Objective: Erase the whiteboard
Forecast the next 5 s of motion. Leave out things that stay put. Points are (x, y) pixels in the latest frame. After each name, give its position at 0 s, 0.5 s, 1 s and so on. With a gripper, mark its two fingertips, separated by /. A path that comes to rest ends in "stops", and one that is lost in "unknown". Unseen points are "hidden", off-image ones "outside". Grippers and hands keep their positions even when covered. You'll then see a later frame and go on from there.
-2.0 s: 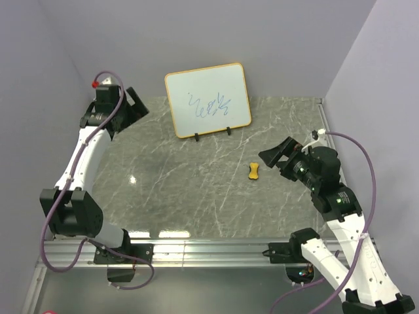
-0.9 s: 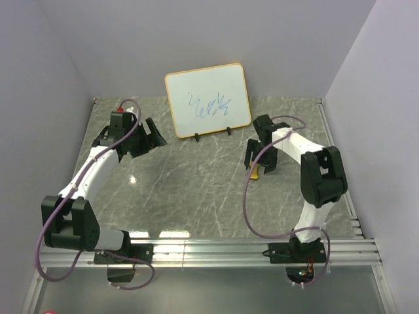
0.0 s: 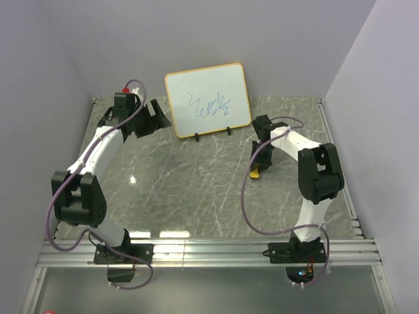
yellow bone-shaped eraser: (255, 170) (244, 148) (227, 127) (218, 116) (214, 110) (202, 102) (185, 103) (198, 101) (191, 108) (202, 117) (213, 129)
robot's left gripper: (153, 131)/(169, 123) (160, 118)/(168, 110) (168, 115)/(172, 109) (155, 113)/(158, 107) (172, 108)/(173, 104) (182, 107)/(183, 106) (184, 108)/(184, 107) (186, 114)/(186, 113) stops
robot's right gripper: (252, 170)/(258, 172) (239, 141)/(244, 143) (222, 120)/(226, 123) (214, 114)/(218, 117) (211, 107)/(215, 110) (198, 99)/(201, 103) (183, 100)/(187, 104) (198, 98)/(202, 102) (190, 107)/(193, 111) (202, 116)/(206, 119) (212, 129)/(216, 133)

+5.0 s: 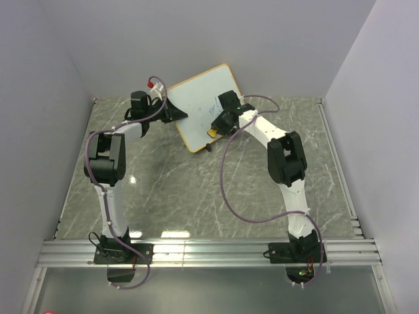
yellow bone-shaped eraser: (214, 130) (194, 105) (197, 112) (205, 126) (210, 108) (216, 95) (215, 119) (213, 93) (223, 123) (223, 111) (221, 92)
robot's left gripper: (187, 116)/(187, 116) (186, 117)/(187, 117) (186, 121)/(186, 120) (186, 120)/(186, 120) (187, 121)/(187, 121) (187, 121)/(187, 121) (185, 121)/(186, 121) (185, 121)/(186, 121) (184, 124)/(184, 124) (184, 131)/(184, 131) (190, 129)/(190, 129)
robot's right gripper: (212, 129)/(216, 133) (191, 104)/(194, 108) (199, 99)/(202, 103) (203, 124)/(207, 128) (214, 87)/(214, 92) (217, 99)/(217, 104) (214, 122)/(215, 127) (211, 88)/(211, 93) (222, 124)/(224, 129) (221, 108)/(222, 113) (221, 92)/(221, 96)

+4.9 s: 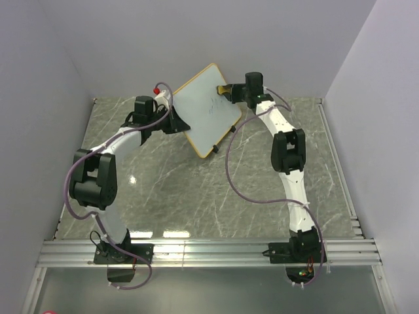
yellow bone-shaped eraser: (223, 90) (204, 108) (208, 108) (231, 107) (219, 99) (203, 112) (210, 117) (214, 95) (216, 91) (217, 101) (217, 88)
robot's right gripper: (222, 89)/(222, 94) (202, 108)/(204, 113) (201, 111)/(202, 116) (232, 106)/(232, 110) (216, 98)/(217, 103) (195, 111)/(196, 116) (214, 121)/(215, 126) (212, 92)/(211, 97) (213, 85)/(212, 90) (215, 102)/(215, 107) (214, 85)/(213, 90)

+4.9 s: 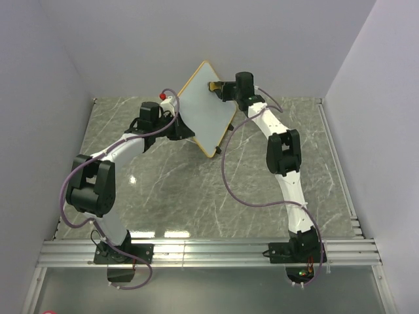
yellow-framed whiteboard: (207, 109) (208, 109) (209, 109) (213, 107) (204, 113) (168, 115) (147, 125) (141, 128) stops
yellow bone-shaped eraser: (215, 86) (228, 101) (230, 106) (243, 136) (252, 148) stops
wire easel stand with black feet: (212, 132) (212, 132) (212, 133) (211, 133) (215, 134) (199, 123) (189, 126) (187, 127) (187, 127) (188, 126) (193, 120)
robot's left gripper: (193, 136)/(194, 136) (196, 137)/(196, 137) (198, 138)/(198, 139) (196, 139)/(197, 140) (187, 157)/(191, 157) (180, 173)/(186, 174) (176, 162)/(183, 162) (149, 139)/(159, 134) (168, 131)/(183, 128) (173, 131)/(189, 129) (198, 127)/(206, 128)
robot's right gripper: (213, 86)/(213, 90) (226, 100)/(226, 105) (228, 105)/(228, 109) (243, 135)/(244, 140) (252, 147)/(259, 162) (254, 148)/(261, 164) (211, 92)/(219, 105) (186, 107)/(196, 119) (219, 127)/(231, 140) (241, 124)/(251, 138) (248, 141)/(257, 154)

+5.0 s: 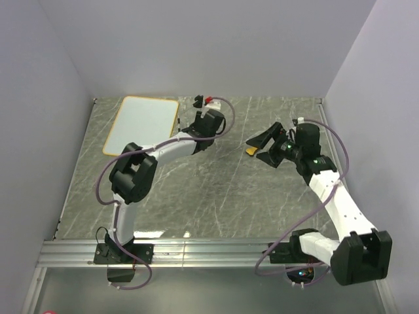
yellow-framed whiteboard: (141, 128) (141, 128) (141, 128) (141, 128) (141, 128) (141, 128) (141, 128) (143, 129) (167, 164) (179, 188) (179, 190)
wire easel stand with black feet: (193, 119) (195, 131) (198, 141) (199, 143) (198, 143) (198, 143) (198, 143) (198, 143) (223, 152) (232, 154) (232, 154)
robot's left gripper: (198, 127)/(206, 129) (196, 141)/(207, 151) (208, 150)/(226, 161) (142, 109)/(160, 102) (140, 107)/(154, 98) (157, 127)/(168, 122) (166, 138)/(168, 137) (162, 161)/(162, 161) (196, 199)/(196, 199) (216, 210)/(222, 210) (162, 168)/(163, 167)
robot's right gripper: (248, 141)/(257, 154) (253, 148)/(260, 161) (255, 151)/(263, 164) (258, 145)/(268, 158) (257, 144)/(266, 158) (258, 145)/(267, 158) (257, 146)/(265, 158) (258, 149)/(266, 161) (258, 152)/(266, 163) (253, 156)/(262, 166) (249, 156)/(258, 167)

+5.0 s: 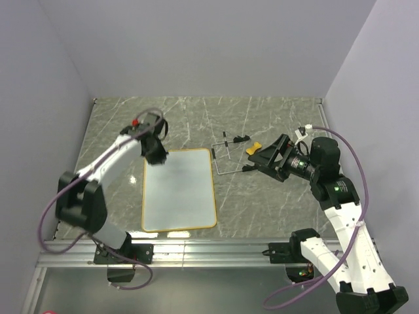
yellow-framed whiteboard: (179, 190) (179, 190) (181, 193) (192, 207) (192, 207) (192, 207) (189, 206) (193, 205) (210, 203) (231, 211) (234, 211)
wire easel stand with black feet: (232, 154) (232, 154) (234, 155) (245, 156) (245, 156) (245, 156) (245, 156) (246, 155) (250, 154) (263, 151) (264, 151)
robot's left gripper: (162, 162)/(163, 161) (169, 140)/(169, 140) (172, 153)/(172, 153) (194, 184)/(194, 184) (186, 183)/(186, 183) (151, 176)/(151, 176) (153, 183)/(153, 183) (159, 186)/(159, 186) (172, 184)/(172, 184) (198, 193)/(198, 193) (202, 247)/(202, 247)
robot's right gripper: (249, 157)/(258, 167) (252, 153)/(262, 163) (250, 150)/(262, 161) (243, 187)/(255, 201) (228, 206)/(237, 220) (218, 221)/(228, 233) (205, 226)/(220, 239) (196, 229)/(210, 244) (196, 229)/(209, 245) (202, 242)/(218, 254) (229, 235)/(249, 241)

